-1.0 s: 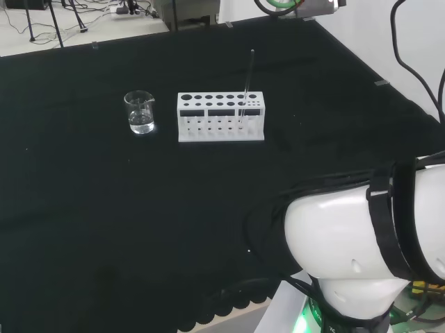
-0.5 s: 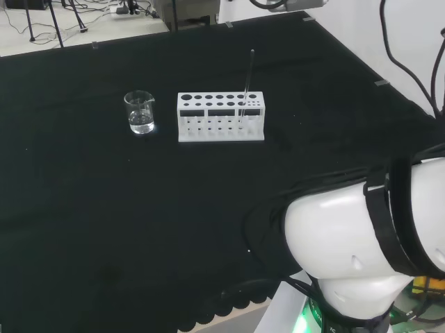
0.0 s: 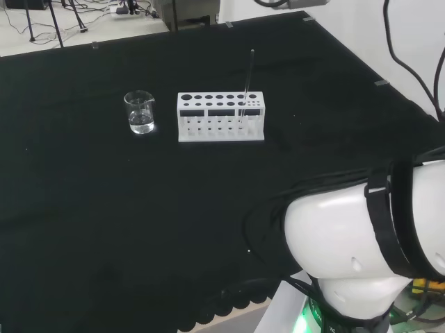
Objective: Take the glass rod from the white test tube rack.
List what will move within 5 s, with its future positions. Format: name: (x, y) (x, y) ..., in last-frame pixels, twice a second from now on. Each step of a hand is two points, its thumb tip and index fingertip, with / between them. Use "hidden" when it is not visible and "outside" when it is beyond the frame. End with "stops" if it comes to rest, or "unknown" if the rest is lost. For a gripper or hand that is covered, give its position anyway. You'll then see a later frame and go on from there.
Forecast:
robot hand: outside outside outside outside outside (243, 1)/(246, 0) (242, 16)/(246, 5) (241, 30)/(247, 17) (242, 39)/(248, 26) (244, 48)/(249, 35) (246, 61)/(248, 48)

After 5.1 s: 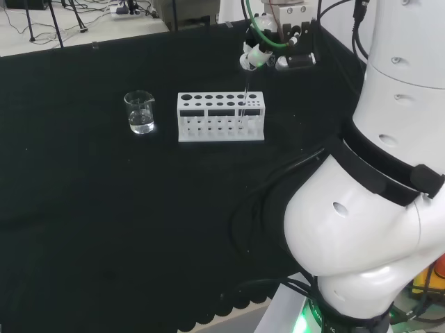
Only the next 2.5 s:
clear glass rod: (246, 89) (246, 89) (246, 87) (246, 80) (246, 60) (248, 45)
robot hand: (246, 64)/(248, 51) (246, 61)/(243, 47) (247, 62)/(243, 49) (248, 57)/(244, 44) (248, 29)/(245, 16) (252, 10)/(248, 0)

